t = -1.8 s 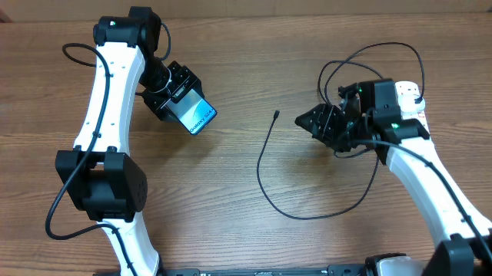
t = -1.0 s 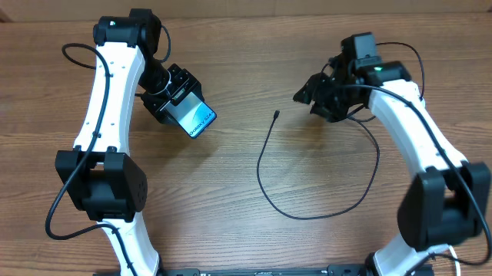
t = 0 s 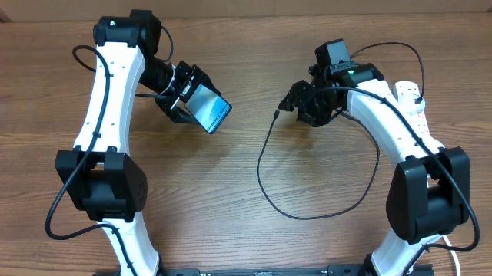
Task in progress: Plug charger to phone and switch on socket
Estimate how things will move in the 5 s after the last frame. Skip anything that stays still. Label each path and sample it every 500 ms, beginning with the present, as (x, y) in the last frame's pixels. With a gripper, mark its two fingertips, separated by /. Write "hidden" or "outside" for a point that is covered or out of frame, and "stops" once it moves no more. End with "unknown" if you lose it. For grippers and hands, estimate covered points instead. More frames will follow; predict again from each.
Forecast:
blue-screen smartphone: (204, 106) (207, 106) (210, 105) (210, 104) (210, 103) (207, 104) (203, 105) (199, 108) (201, 109) (208, 110) (218, 112)
robot's left gripper: (201, 119)/(218, 95) (204, 120)/(219, 94) (208, 119)/(221, 91) (208, 119)/(222, 91) (208, 117)/(221, 90) (205, 118)/(219, 91) (199, 120)/(214, 94) (194, 122)/(210, 97) (195, 121)/(212, 96) (200, 123)/(216, 99) (216, 125)/(232, 101)
robot's right gripper: (282, 107)/(298, 116) (282, 108)/(299, 117) (283, 110)/(299, 120) (283, 110)/(299, 120) (283, 110)/(299, 121) (283, 110)/(300, 121) (282, 111)/(301, 123) (292, 99)/(313, 110) (278, 117)/(298, 125) (250, 113)/(269, 119) (234, 117)/(250, 125)

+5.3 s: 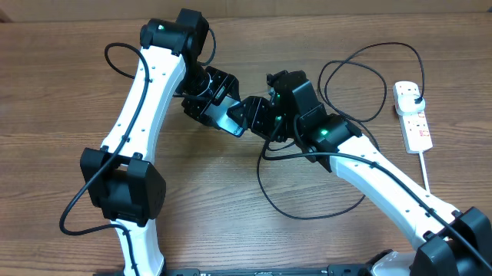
blue-screen smartphone: (222, 113) (226, 111) (227, 111) (235, 107) (257, 74) (255, 54) (253, 54) (249, 53) (245, 53) (236, 55) (226, 59)
robot's left gripper: (219, 125)/(235, 101) (222, 123)/(237, 99) (223, 123)/(238, 98) (222, 121)/(247, 90) (224, 94)/(249, 68) (242, 72)/(255, 46) (246, 62)/(251, 44) (245, 60)/(250, 45) (250, 52)/(250, 51) (245, 53)/(245, 52) (223, 58)/(223, 57)
robot's right gripper: (231, 113)/(244, 120) (236, 114)/(241, 116) (239, 114)/(239, 115) (247, 110)/(247, 110) (279, 76)/(279, 76) (261, 63)/(261, 63) (262, 63)/(262, 63) (259, 61)/(259, 61) (257, 62)/(257, 62) (259, 62)/(257, 79) (292, 81)/(303, 102)

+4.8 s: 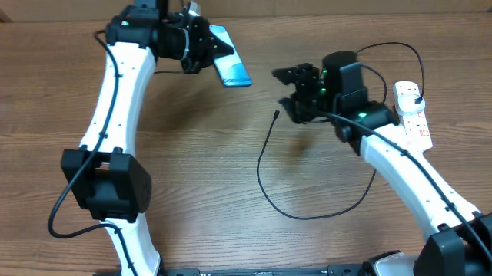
blue-screen smartphone: (228, 56) (222, 65) (218, 72) (218, 73) (218, 74) (219, 75) (221, 69) (227, 64) (231, 64) (233, 64) (235, 64)
black charging cable: (360, 123) (360, 123) (360, 123) (360, 123) (360, 123) (360, 123) (359, 124) (354, 128) (348, 133) stops
robot's left gripper: (230, 52)/(230, 51) (224, 69)/(225, 69) (227, 66)/(227, 66) (226, 68)/(226, 67) (226, 69)/(226, 69) (225, 74)/(225, 74) (232, 61)/(232, 60) (241, 56)/(241, 56) (243, 56)/(243, 56) (246, 58)/(246, 57) (247, 56)/(247, 56)
robot's right gripper: (277, 75)/(284, 99) (293, 96)/(309, 108) (281, 112)/(294, 119) (270, 117)/(280, 122) (266, 118)/(269, 121) (269, 124)/(269, 124) (280, 112)/(280, 112) (247, 137)/(247, 137) (239, 132)/(239, 132) stops

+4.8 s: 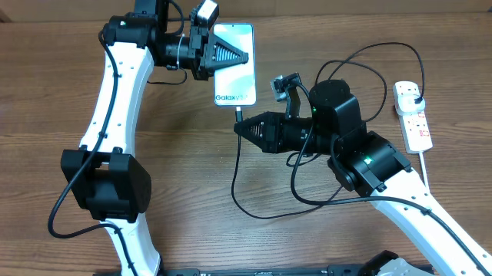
blue-screen smartphone: (234, 64) (237, 64) (239, 64) (241, 64) (240, 63) (238, 62) (238, 62) (235, 72) (228, 89) (221, 106) (216, 116)
robot's left gripper: (246, 57)/(246, 57) (252, 57)/(252, 57) (253, 58)/(253, 58) (253, 57)/(253, 57) (252, 56)/(252, 56) (252, 56)/(252, 55) (251, 56)/(251, 55) (253, 57)/(253, 56) (248, 66)/(248, 66) (231, 105)/(231, 105) (226, 121)/(226, 120)
robot's right gripper: (238, 128)/(238, 128) (238, 128)/(238, 128) (238, 127)/(238, 127) (241, 125)/(241, 125) (240, 122)/(240, 122) (236, 119)/(237, 119) (240, 118)/(240, 118) (241, 115)/(245, 115) (248, 113)/(261, 117) (262, 127)/(281, 134) (267, 129)/(288, 136)

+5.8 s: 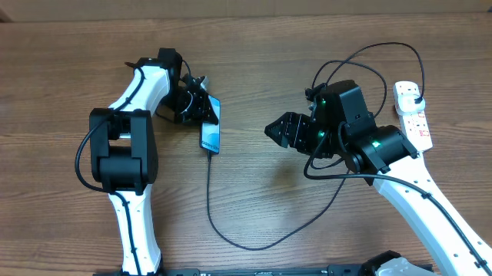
robot's left gripper: (212, 124)/(218, 122) (210, 124)/(217, 122) (208, 126)/(217, 123) (198, 126)/(213, 122) (181, 122)/(198, 120) (146, 27)/(186, 27) (151, 39)/(195, 39) stops
robot's right gripper: (269, 131)/(290, 138) (269, 133)/(291, 140) (269, 133)/(292, 141) (269, 134)/(292, 141) (277, 135)/(297, 142) (360, 110)/(360, 110) (454, 108)/(454, 108) (450, 115)/(450, 115) (436, 110)/(436, 110) (426, 113)/(426, 113) (424, 112)/(424, 112)

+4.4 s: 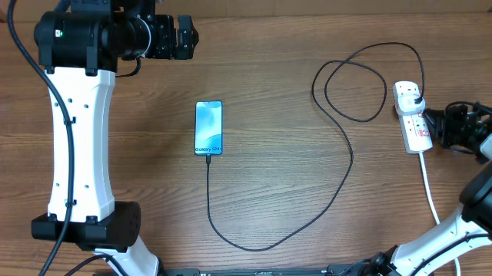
robot's right gripper: (426, 112)/(426, 112) (424, 111)/(424, 111) (423, 113)/(423, 113) (423, 113)/(423, 113) (422, 114)/(422, 114) (422, 114)/(422, 114) (419, 115)/(419, 115) (443, 116)/(443, 116) (421, 98)/(421, 98) (371, 147)/(404, 151) (380, 159)/(420, 171)

